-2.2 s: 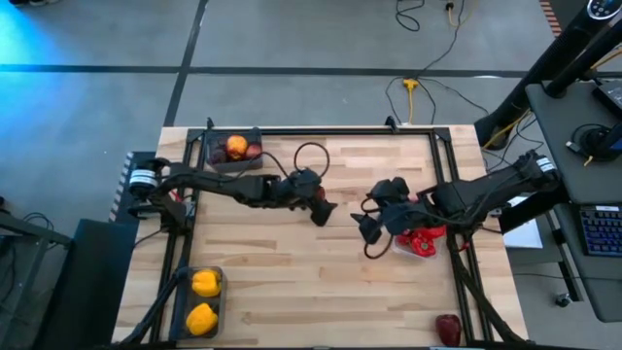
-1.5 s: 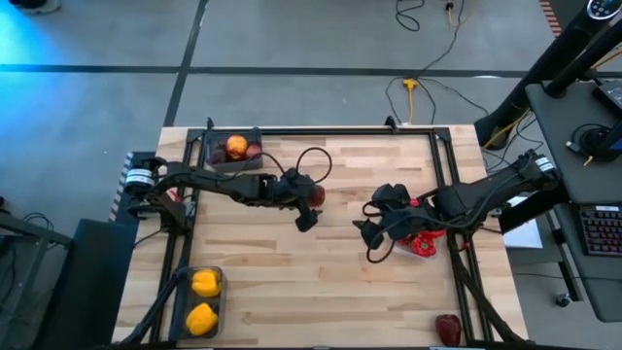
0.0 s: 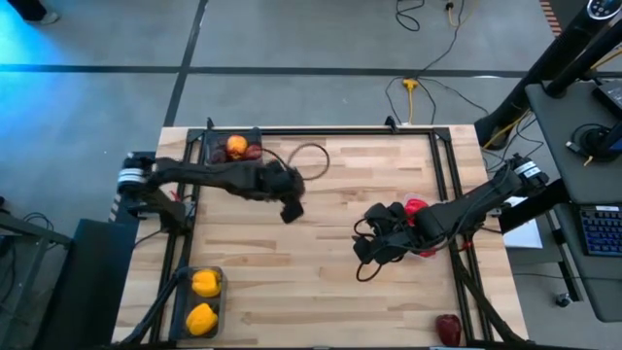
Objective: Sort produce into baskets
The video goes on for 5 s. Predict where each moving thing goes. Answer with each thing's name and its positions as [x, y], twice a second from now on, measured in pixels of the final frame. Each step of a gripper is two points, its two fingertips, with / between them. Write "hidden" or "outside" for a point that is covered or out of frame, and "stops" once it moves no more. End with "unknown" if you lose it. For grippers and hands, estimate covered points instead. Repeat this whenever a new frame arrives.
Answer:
dark red apple: hidden hidden hidden [222, 153] [221, 147] [220, 143] [219, 142] stops
robot's left gripper: [292, 185]/[300, 202] [224, 129]/[242, 139] [208, 141]/[227, 146] [212, 149]/[233, 156] [214, 141]/[235, 148] [207, 137]/[227, 144] [206, 134]/[225, 144] [208, 135]/[228, 148] [223, 145]/[245, 153] [288, 154]/[303, 172] [314, 163]/[323, 185]
robot's right gripper: [353, 237]/[369, 221] [349, 232]/[365, 216] [348, 237]/[364, 223] [349, 240]/[365, 225] [354, 239]/[370, 223] [356, 239]/[372, 224] [356, 242]/[371, 226] [345, 217]/[358, 197] [351, 208]/[362, 186] [376, 252]/[383, 226] [396, 298]/[408, 274]

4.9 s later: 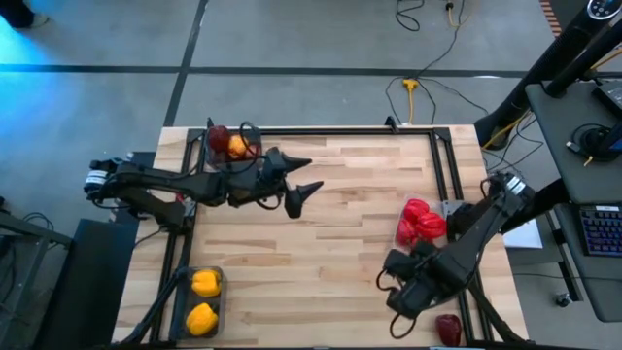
dark red apple: [448, 330] [448, 330] [448, 330] [448, 330] hidden hidden hidden hidden hidden hidden [330, 233]
robot's left gripper: [312, 161]/[322, 182] [318, 208]/[322, 233] [329, 233]/[330, 259] [331, 244]/[329, 270] [331, 253]/[327, 279] [331, 254]/[327, 280] [314, 234]/[309, 262] [292, 227]/[289, 253] [261, 209]/[265, 233] [276, 208]/[280, 232] [300, 212]/[305, 236]
robot's right gripper: [395, 290]/[406, 266] [384, 330]/[403, 310] outside/[413, 330] [436, 344]/[455, 324] [440, 345]/[462, 331] [425, 342]/[447, 333] [404, 322]/[419, 316] [343, 271]/[356, 264] [329, 248]/[340, 239] [335, 257]/[351, 240] [352, 250]/[369, 231]

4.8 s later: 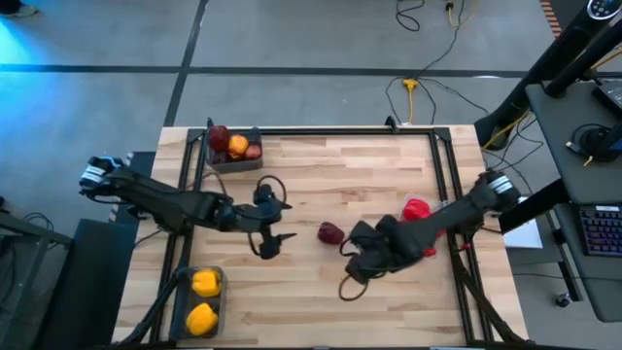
dark red apple: [330, 233] [329, 233] [318, 244] [308, 250] [301, 249] [315, 243] [324, 236] [330, 231] [325, 235] [318, 240] [313, 243]
robot's left gripper: [290, 208]/[294, 233] [298, 225]/[306, 246] [292, 237]/[303, 256] [295, 254]/[308, 269] [292, 256]/[307, 264] [287, 249]/[306, 256] [293, 239]/[312, 247] [301, 235]/[320, 241] [302, 243]/[320, 251] [308, 238]/[323, 251] [296, 236]/[310, 249]
robot's right gripper: [354, 259]/[369, 238] [340, 233]/[353, 213] [336, 235]/[347, 215] [317, 247]/[330, 230] [301, 250]/[314, 234] [317, 236]/[331, 218] [338, 217]/[355, 200] [343, 222]/[355, 204] [319, 241]/[332, 227] [313, 246]/[325, 232] [313, 240]/[325, 225]

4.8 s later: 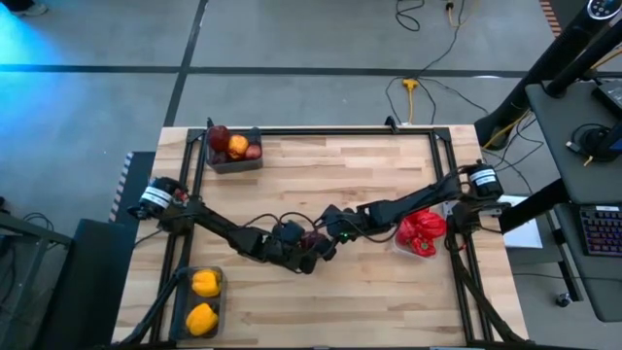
dark red apple: [313, 243] hidden hidden hidden [249, 136] stops
robot's left gripper: [306, 239]/[320, 251] [272, 201]/[288, 213] [227, 135]/[246, 142] [227, 140]/[250, 147] [257, 151]/[274, 167] [264, 208]/[269, 231] [273, 194]/[275, 216] [267, 188]/[262, 213] [265, 184]/[262, 207] [268, 199]/[267, 224] [269, 209]/[266, 232]
robot's right gripper: [313, 244]/[326, 230] [320, 219]/[334, 204] [327, 248]/[342, 232] [335, 264]/[350, 249] [342, 239]/[359, 223] [331, 205]/[350, 189] [367, 163]/[379, 157] [371, 171]/[372, 171] [373, 183]/[373, 183] [385, 192]/[385, 192] [392, 177]/[392, 177]

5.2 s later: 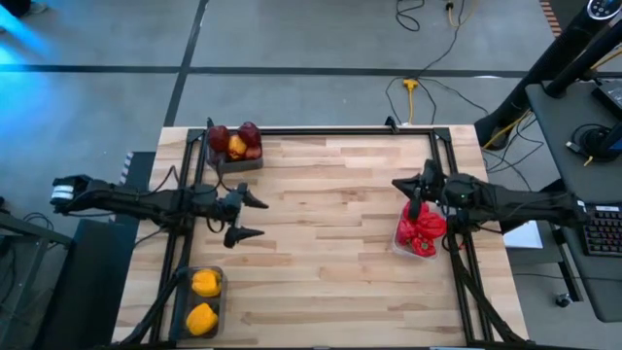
robot's left gripper: [269, 208]/[266, 232] [262, 197]/[261, 220] [257, 193]/[258, 216] [251, 201]/[251, 226] [253, 213]/[247, 239] stops
robot's right gripper: [390, 182]/[390, 182] [392, 203]/[392, 202] [396, 196]/[396, 195] [393, 199]/[393, 198] stops

